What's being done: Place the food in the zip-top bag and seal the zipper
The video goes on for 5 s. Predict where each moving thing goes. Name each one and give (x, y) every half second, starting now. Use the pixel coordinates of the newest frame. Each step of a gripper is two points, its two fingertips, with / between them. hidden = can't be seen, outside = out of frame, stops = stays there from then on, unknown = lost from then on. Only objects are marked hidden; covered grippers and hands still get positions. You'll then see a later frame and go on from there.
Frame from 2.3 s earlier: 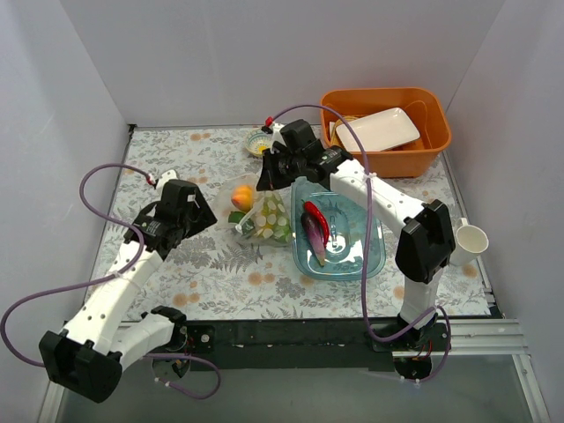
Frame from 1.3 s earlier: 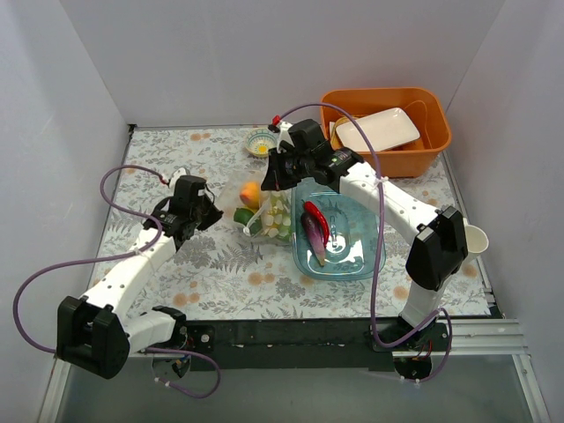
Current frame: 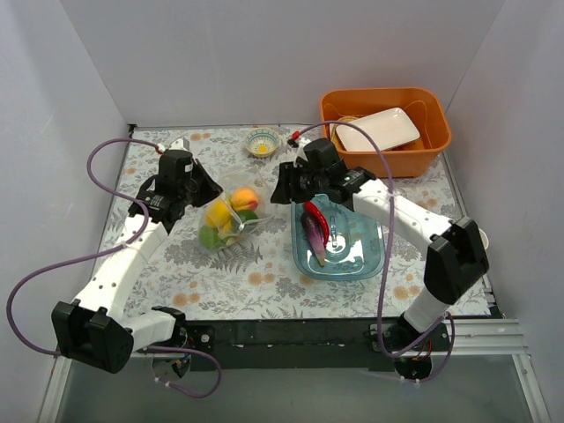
purple eggplant: (314, 237) (314, 237) (314, 237) (314, 237) (313, 237) (312, 235) (302, 213) (288, 189) (275, 210) (263, 209) (252, 208)
robot's left gripper: (219, 189)/(221, 188) (226, 186)/(227, 185) (227, 186)/(229, 186) (227, 186)/(228, 185) (227, 185)/(228, 184) (226, 184)/(227, 183) (226, 184)/(228, 183) (229, 184)/(230, 183) (234, 187)/(236, 186) (240, 194)/(241, 194) (242, 195)/(243, 195)
robot's right gripper: (272, 199)/(283, 197) (306, 217)/(321, 216) (310, 237)/(324, 235) (310, 241)/(322, 239) (309, 244)/(322, 242) (309, 243)/(318, 241) (303, 218)/(313, 216) (285, 198)/(293, 196) (277, 217)/(283, 217) (263, 210)/(269, 211) (248, 208)/(256, 210)

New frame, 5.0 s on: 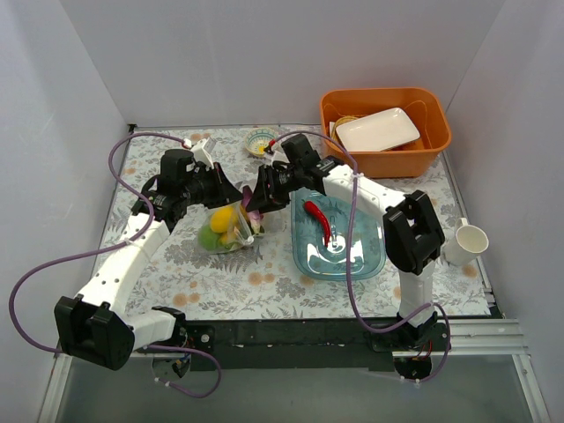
clear zip-top bag with fruit: (236, 219) (241, 217) (248, 220) (240, 219) (241, 214) stops
purple eggplant: (251, 208) (246, 203) (242, 210) (234, 207) stops
red chili pepper: (320, 220) (320, 220) (320, 220) (320, 220) (320, 220) (320, 220) (320, 220) (320, 220) (320, 219) (320, 216) (314, 193)
robot's left gripper: (242, 196)/(244, 195) (244, 196)/(246, 196) (246, 187)/(247, 187) (232, 182)/(233, 181) (225, 181)/(227, 181) stops
robot's right gripper: (247, 209)/(254, 212) (244, 202)/(251, 206) (237, 206)/(245, 207) (236, 210)/(251, 209) (280, 194)/(297, 193) (316, 220)/(332, 220) (320, 227)/(333, 227) (322, 231)/(331, 230) (325, 230)/(329, 229) (325, 230)/(329, 230) (325, 207)/(330, 206)

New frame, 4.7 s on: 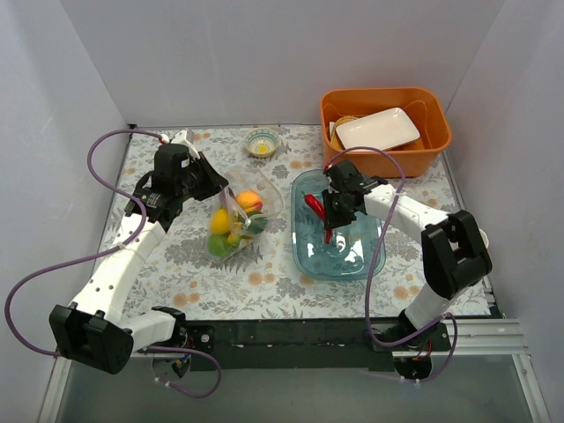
clear zip-top bag with fruit: (243, 212) (244, 212) (245, 215) (245, 218) (245, 219) (237, 222) (233, 221) (238, 224) (241, 225) (244, 218) (247, 215)
red chili pepper: (321, 215) (309, 178) (284, 204) (276, 198) (264, 197) (254, 205) (251, 199) (252, 202) (254, 204) (250, 200) (249, 198)
robot's left gripper: (225, 181)/(226, 181) (229, 181)/(230, 181) (235, 184)/(236, 184) (242, 188)/(243, 188) (245, 190)/(246, 189) (244, 190)/(246, 190) (246, 192)/(247, 192) (249, 195)/(250, 195) (245, 188)/(246, 188) (236, 183)/(238, 182) (235, 183)/(237, 182)
robot's right gripper: (327, 227)/(331, 226) (316, 194)/(320, 194) (293, 216)/(297, 214) (287, 209)/(290, 207) (270, 207)/(273, 205) (258, 215)/(261, 214) (254, 200)/(257, 199) (250, 205)/(253, 205) (243, 214)/(254, 210) (254, 197)/(272, 190) (291, 211)/(310, 210)

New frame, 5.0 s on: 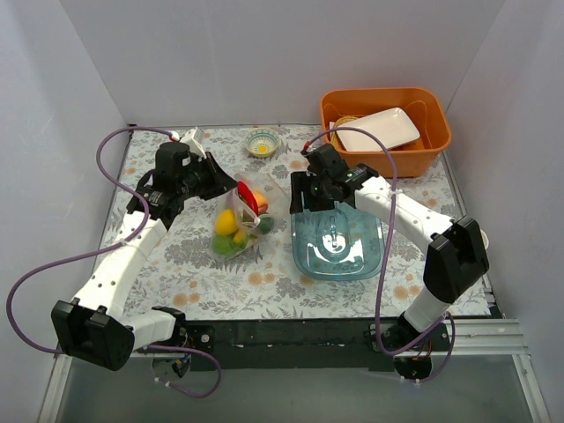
clear zip-top bag with fruit: (248, 215) (247, 214) (247, 214) (251, 216) (257, 215) (262, 215) stops
purple eggplant: (240, 208) (240, 208) (242, 207) (248, 208) (256, 203) stops
red chili pepper: (248, 198) (247, 198) (245, 201) (251, 205) (262, 200) stops
robot's left gripper: (235, 183)/(237, 182) (237, 184)/(238, 183) (254, 193)/(255, 193) (259, 197)/(265, 194) (242, 199)/(257, 193) (244, 243)/(251, 231) (262, 252)/(267, 240) (266, 250)/(270, 243) (269, 245)/(272, 237) (270, 242)/(272, 238) (270, 240)/(271, 239)
robot's right gripper: (291, 211)/(309, 209) (285, 210)/(285, 210) (263, 194)/(263, 194) (265, 194)/(265, 194) (276, 200)/(276, 200) (282, 202)/(282, 202) stops

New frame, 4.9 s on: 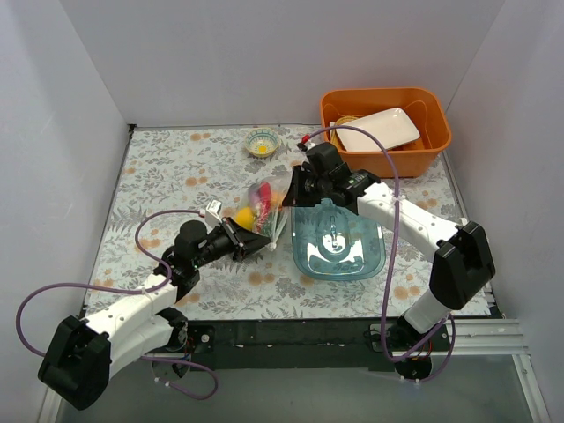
robot's right gripper: (283, 203)/(283, 203) (295, 220)/(304, 219) (272, 248)/(281, 247) (268, 243)/(278, 242) (272, 243)/(275, 243) (272, 244)/(272, 244) (273, 246)/(273, 246) (272, 241)/(272, 241) (273, 240)/(273, 240) (274, 240)/(274, 240) (277, 236)/(277, 236)

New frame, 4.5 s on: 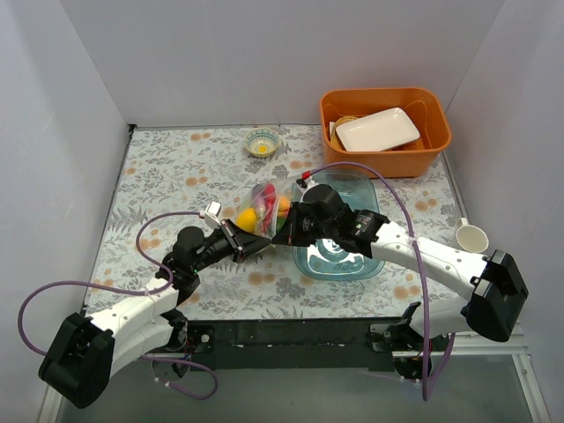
robot's right gripper: (274, 240)/(274, 240) (277, 236)/(277, 236) (278, 234)/(278, 234) (278, 225)/(278, 225) (283, 238)/(283, 238) (281, 237)/(281, 237) (280, 235)/(280, 235) (280, 235)/(280, 235) stops

